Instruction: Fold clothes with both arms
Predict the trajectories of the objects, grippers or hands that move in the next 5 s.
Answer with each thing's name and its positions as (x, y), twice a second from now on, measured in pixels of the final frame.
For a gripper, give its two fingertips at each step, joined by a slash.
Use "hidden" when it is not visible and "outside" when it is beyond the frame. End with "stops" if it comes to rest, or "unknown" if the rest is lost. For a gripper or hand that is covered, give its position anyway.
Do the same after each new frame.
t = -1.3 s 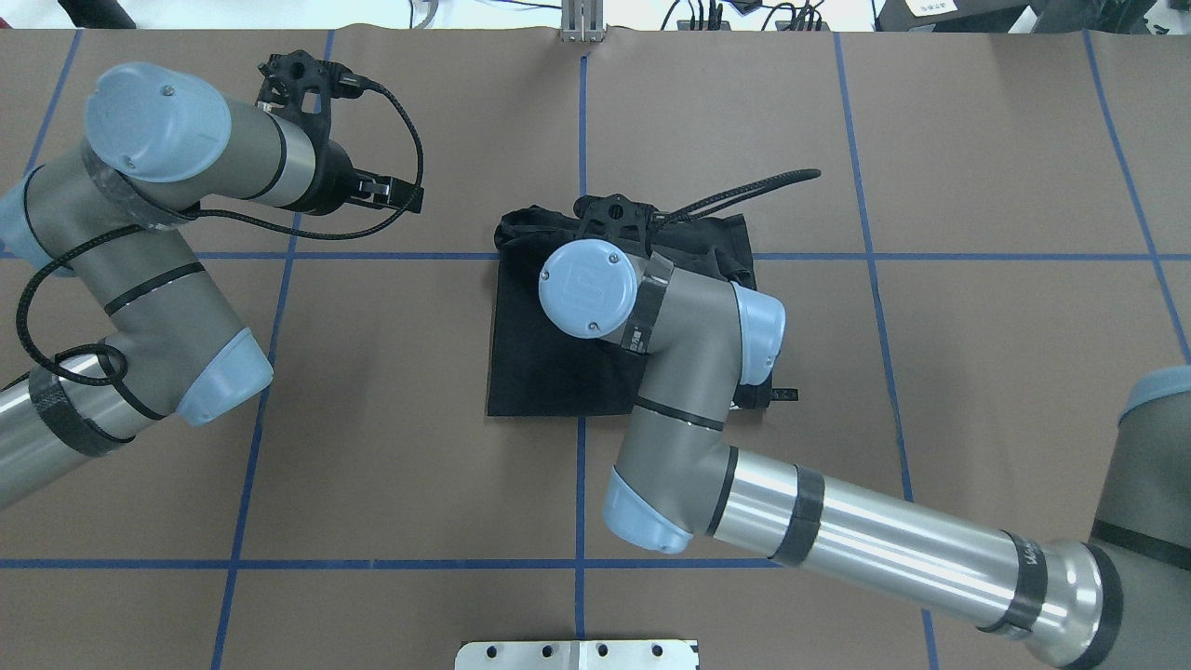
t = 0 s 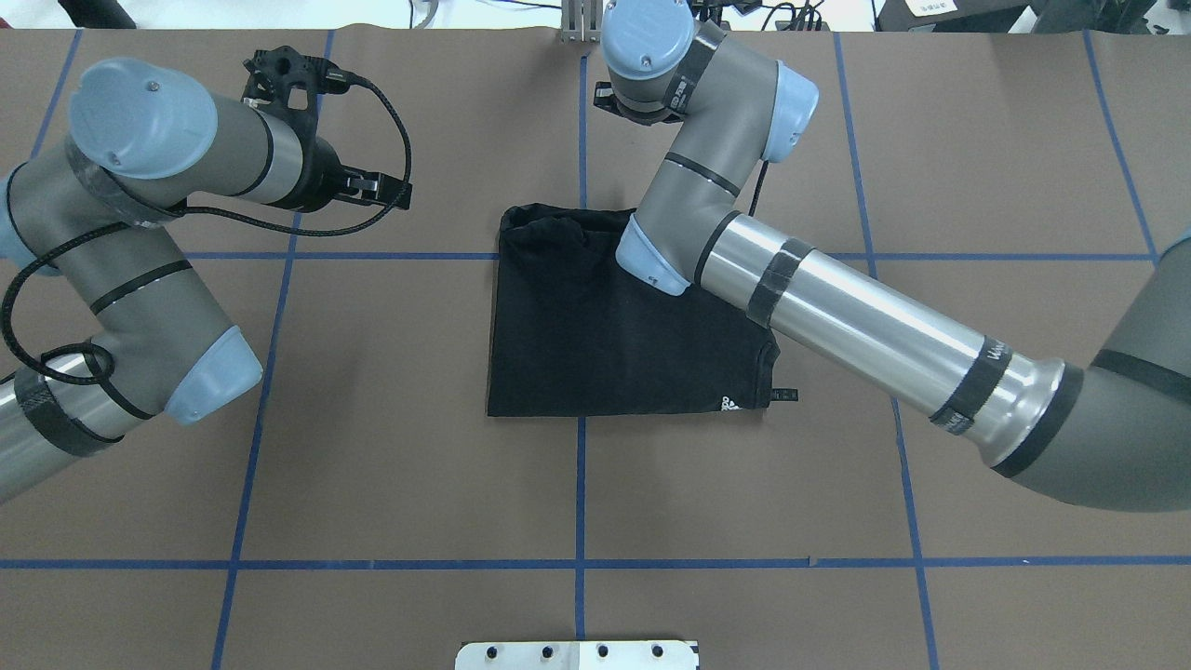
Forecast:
robot's left gripper: (321, 190)/(391, 205) (189, 172)/(261, 195) outside/(69, 191) outside outside outside outside outside outside stops
robot's right gripper: (692, 134)/(693, 134) (927, 155)/(968, 145) (1167, 214)/outside outside outside outside stops

